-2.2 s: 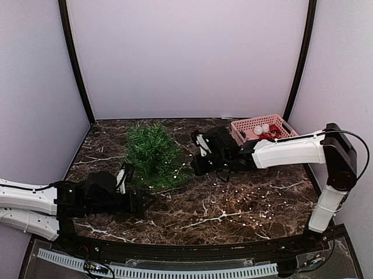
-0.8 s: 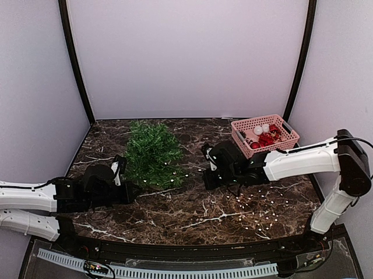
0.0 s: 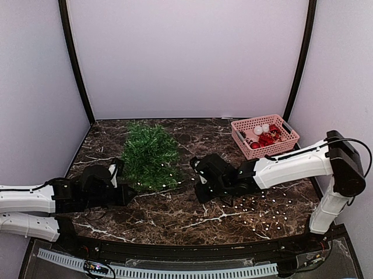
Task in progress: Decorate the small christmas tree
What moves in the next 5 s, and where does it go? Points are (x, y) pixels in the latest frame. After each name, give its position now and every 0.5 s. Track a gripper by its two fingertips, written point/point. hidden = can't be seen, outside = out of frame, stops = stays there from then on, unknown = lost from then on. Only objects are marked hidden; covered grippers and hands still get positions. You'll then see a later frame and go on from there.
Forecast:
robot's left gripper: (135, 192)/(136, 192) (123, 190)/(127, 190) (115, 181)/(121, 180) (131, 187)/(139, 185) (136, 189)/(141, 187) (136, 186)/(141, 185) (138, 183)/(138, 183) (134, 181)/(134, 181) (131, 182)/(131, 182) (127, 186)/(127, 186) (125, 185)/(125, 185)
robot's right gripper: (197, 190)/(198, 190) (191, 195)/(192, 195) (187, 191)/(187, 191) (185, 190)/(186, 190) (185, 190)/(185, 189) (184, 190)/(185, 190) (185, 190)/(185, 190) (192, 197)/(192, 197) (192, 192)/(193, 192) (194, 181)/(195, 181) (188, 195)/(188, 195)

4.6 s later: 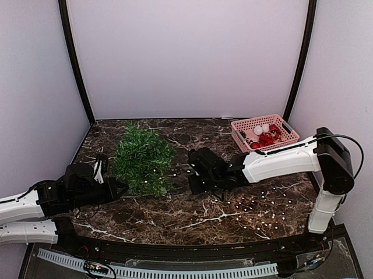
string of fairy lights: (237, 204) (235, 207) (235, 207) (235, 207) (235, 207) (229, 216) (225, 220) (222, 219) stops
robot's left gripper: (127, 187)/(127, 186) (124, 185)/(124, 185) (115, 183)/(124, 181) (125, 194)/(135, 189) (136, 194)/(139, 192) (137, 191)/(137, 191) (135, 190)/(135, 189) (133, 190)/(133, 190) (129, 188)/(129, 188) (123, 192)/(129, 189) (133, 201)/(138, 197)
robot's right gripper: (194, 182)/(194, 182) (188, 196)/(189, 196) (185, 197)/(185, 197) (182, 196)/(183, 196) (182, 196)/(182, 196) (173, 221)/(173, 221) (161, 233)/(161, 232) (157, 229)/(157, 229) (164, 228)/(164, 228) (168, 229)/(168, 229) (166, 234)/(166, 233)

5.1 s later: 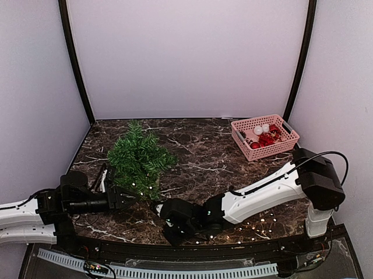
robot's left gripper: (135, 201)/(139, 197) (138, 199)/(142, 195) (142, 197)/(142, 197) (139, 196)/(139, 196) (136, 197)/(136, 197) (133, 204)/(136, 202) (121, 204)/(128, 198) (122, 200)/(129, 195) (127, 193)/(132, 188) (131, 192)/(131, 192) (130, 191)/(130, 191)
robot's right gripper: (164, 233)/(164, 232) (157, 231)/(157, 231) (159, 235)/(162, 231) (165, 240)/(174, 229) (169, 234)/(170, 234) (173, 234)/(173, 234) (167, 231)/(167, 231) (172, 213)/(173, 213) (183, 210)/(184, 210) (177, 233)/(177, 233) (165, 241)/(166, 241)

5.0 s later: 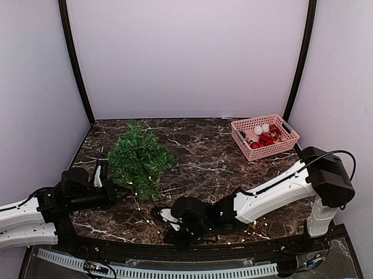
string of fairy lights: (214, 223) (217, 217) (217, 217) (216, 216) (216, 215) (215, 214) (213, 214) (213, 214) (212, 210) stops
robot's left gripper: (130, 191)/(130, 191) (130, 191)/(130, 190) (127, 193)/(132, 189) (132, 200)/(137, 197) (133, 202)/(136, 200) (135, 198)/(138, 196) (134, 194)/(138, 193) (134, 193)/(137, 192) stops
robot's right gripper: (165, 241)/(165, 241) (174, 225)/(174, 225) (166, 217)/(167, 217) (166, 217)/(166, 217) (176, 212)/(176, 212) (177, 201)/(177, 201) (166, 201)/(167, 201) (166, 221)/(167, 221) (170, 194)/(170, 194) (160, 190)/(160, 190) (157, 186)/(157, 185)

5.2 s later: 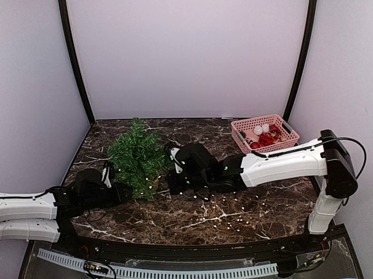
string of fairy lights: (211, 206) (211, 206) (211, 206) (211, 205) (210, 202) (209, 198) (209, 198) (207, 194) (208, 196) (209, 200) (209, 200)
robot's left gripper: (132, 192)/(135, 190) (125, 192)/(132, 189) (129, 200)/(138, 196) (134, 199)/(139, 195) (136, 196)/(136, 196) (133, 195)/(134, 195) (132, 197)/(133, 197) (132, 197)/(132, 197) (129, 195)/(129, 195) (122, 188)/(124, 187) (107, 183)/(118, 179)
robot's right gripper: (166, 178)/(166, 178) (170, 179)/(171, 179) (171, 178)/(171, 178) (172, 172)/(173, 172) (171, 165)/(171, 165) (173, 157)/(173, 157) (176, 160)/(176, 160) (170, 151)/(170, 151) (175, 177)/(175, 177) (166, 180)/(167, 180) (164, 180)/(168, 179)

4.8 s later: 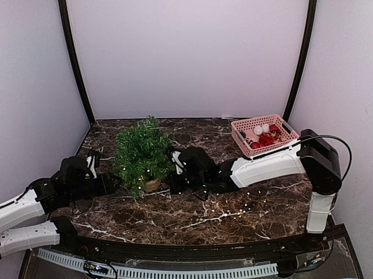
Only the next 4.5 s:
string of fairy lights: (209, 200) (209, 200) (210, 199) (209, 200) (209, 200) (209, 200) (208, 201) (204, 206) (201, 202) (199, 185)
robot's left gripper: (111, 182)/(121, 180) (110, 190)/(121, 186) (120, 200)/(131, 196) (129, 201)/(135, 197) (133, 199)/(135, 197) (130, 195)/(130, 195) (125, 193)/(125, 193) (122, 192)/(123, 192) stops
robot's right gripper: (166, 180)/(166, 180) (167, 180)/(179, 175) (205, 196)/(220, 186) (202, 194)/(209, 189) (204, 188)/(204, 188) (204, 192)/(204, 192) (200, 197)/(201, 197) (196, 200)/(196, 200) (193, 205)/(193, 205) (190, 161)/(190, 160)

